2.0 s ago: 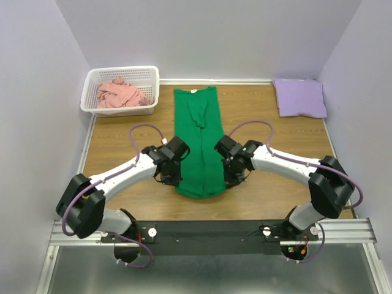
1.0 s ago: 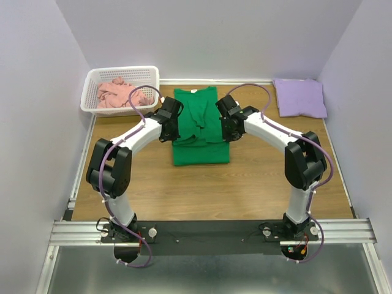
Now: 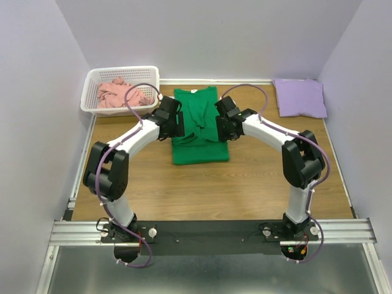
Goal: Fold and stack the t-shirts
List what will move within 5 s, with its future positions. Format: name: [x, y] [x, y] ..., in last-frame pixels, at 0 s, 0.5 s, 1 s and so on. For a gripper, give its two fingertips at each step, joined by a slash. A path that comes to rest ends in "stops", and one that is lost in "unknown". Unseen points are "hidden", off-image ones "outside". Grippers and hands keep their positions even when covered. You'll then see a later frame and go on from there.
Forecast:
green t-shirt: [199, 127] [199, 127] [199, 126] [199, 128] [198, 133] [198, 134] [197, 131] [198, 131] [200, 132] [205, 135] [206, 135]
robot's left gripper: [163, 136]/[180, 134] [184, 152]/[187, 151] [188, 161]/[189, 161] [188, 163]/[190, 163] [182, 165]/[191, 163] [187, 153]/[191, 152] [178, 126]/[187, 124] [169, 146]/[181, 143] [176, 161]/[181, 160] [169, 166]/[181, 162] [182, 139]/[189, 137]
robot's right gripper: [220, 139]/[229, 138] [206, 141]/[208, 141] [202, 148]/[204, 148] [209, 117]/[212, 117] [211, 128]/[217, 128] [213, 150]/[218, 151] [213, 153]/[218, 153] [205, 156]/[208, 156] [215, 162]/[218, 164] [220, 158]/[223, 160] [219, 132]/[221, 134]

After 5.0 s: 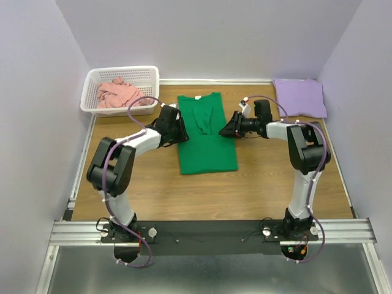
green t-shirt: [206, 135] [204, 135] [205, 135] [205, 135] [205, 135] [205, 135] [206, 136] [206, 136] [207, 143] [207, 149] [207, 150]
robot's left gripper: [182, 140]/[189, 138] [177, 140]/[188, 137] [169, 165]/[187, 162] [170, 171]/[183, 169] [175, 170]/[185, 169] [180, 169]/[184, 168] [182, 169]/[184, 169] [183, 170]/[184, 170] [185, 192]/[186, 192] [191, 204]/[192, 205] [183, 163]/[183, 163]
robot's right gripper: [219, 133]/[222, 135] [223, 135]/[227, 137] [223, 152]/[236, 154] [226, 164]/[239, 166] [225, 167]/[238, 168] [224, 166]/[235, 167] [227, 170]/[238, 171] [228, 172]/[230, 172] [233, 185]/[233, 185] [242, 186]/[242, 186] [231, 148]/[231, 148]

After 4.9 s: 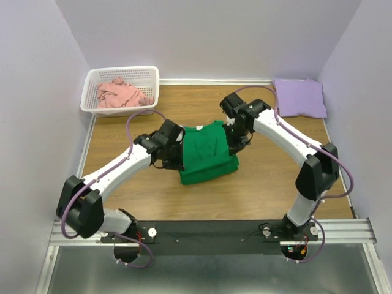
green t-shirt: [208, 153] [207, 142] [206, 130] [207, 134] [213, 172] [208, 164] [207, 153] stops
robot's left gripper: [183, 170]/[183, 170] [184, 141]/[185, 141] [183, 137]/[183, 137] [184, 154]/[184, 154] [189, 204]/[190, 204] [185, 166]/[185, 166] [182, 152]/[183, 152] [177, 141]/[193, 139] [174, 137]/[191, 135] [170, 136]/[188, 136] [184, 112]/[200, 115]
robot's right gripper: [232, 155]/[232, 155] [234, 136]/[234, 136] [231, 129]/[231, 129] [238, 153]/[238, 153] [245, 192]/[245, 192] [233, 162]/[233, 162] [229, 148]/[229, 148] [229, 146]/[238, 146] [224, 132]/[234, 130] [226, 135]/[238, 133] [220, 134]/[229, 132]

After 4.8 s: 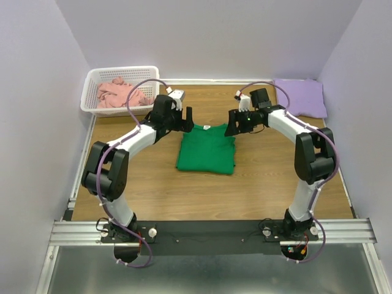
green t-shirt: [207, 149] [207, 156] [207, 164] [208, 169] [209, 175] [209, 173] [208, 168] [208, 167] [207, 174] [207, 179] [207, 179]
robot's left gripper: [177, 122]/[194, 124] [189, 125]/[203, 128] [188, 147]/[202, 147] [184, 158]/[197, 159] [181, 164]/[194, 166] [188, 166]/[188, 166] [187, 156]/[187, 156] [183, 156]/[184, 156] [180, 173]/[184, 172] [175, 169]/[189, 168] [181, 166]/[193, 166]
robot's right gripper: [225, 135]/[234, 133] [217, 136]/[225, 135] [221, 152]/[228, 151] [225, 163]/[233, 162] [226, 165]/[230, 165] [227, 164]/[228, 164] [225, 149]/[225, 149] [222, 149]/[222, 149] [225, 167]/[225, 167] stops

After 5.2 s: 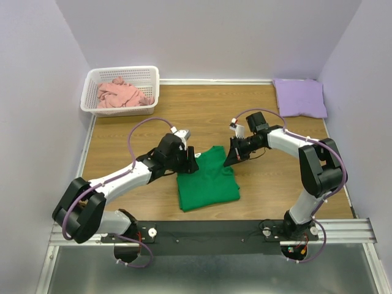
green t-shirt: [207, 179] [207, 179] [207, 179] [207, 179] [207, 179] [207, 179] [206, 175] [204, 168] [202, 160] [201, 152] [201, 156]
robot's left gripper: [187, 166]/[198, 167] [178, 170]/[191, 170] [174, 173]/[187, 172] [177, 170]/[186, 170] [177, 170]/[186, 170] [182, 171]/[182, 171] [181, 164]/[181, 164] [181, 158]/[181, 158] [176, 154]/[176, 154] [176, 147]/[176, 147] [184, 166]/[184, 166]
robot's right gripper: [225, 165]/[225, 165] [224, 164]/[224, 164] [224, 164]/[224, 164] [224, 164]/[224, 164] [224, 164]/[224, 164] [224, 164]/[224, 164] [224, 158]/[224, 158] [221, 147]/[221, 147] [220, 137]/[220, 137] [217, 130]/[217, 130] [223, 150]/[223, 150]

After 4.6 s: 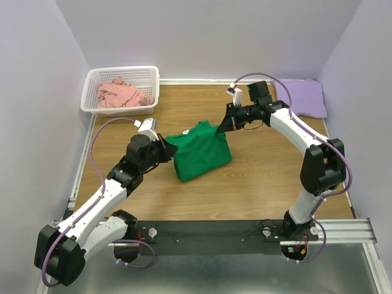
green t-shirt: [200, 151] [201, 157] [201, 163] [203, 162] [204, 156] [204, 155] [203, 151] [203, 148] [203, 148] [205, 150] [209, 154]
robot's left gripper: [177, 147]/[177, 147] [185, 167]/[185, 167] [200, 195]/[200, 195] [204, 182]/[204, 182] [183, 163]/[183, 163] [176, 162]/[176, 162] [174, 151]/[174, 151] [166, 140]/[179, 133] [177, 142]/[186, 138] [191, 165]/[194, 163] [189, 155]/[197, 152]
robot's right gripper: [217, 131]/[217, 131] [223, 150]/[223, 150] [229, 163]/[229, 163] [224, 143]/[224, 143] [209, 126]/[209, 126] [205, 130]/[205, 130] [205, 126]/[206, 126] [209, 125]/[217, 124] [216, 136]/[224, 136] [221, 150]/[226, 153] [224, 155]/[230, 158]

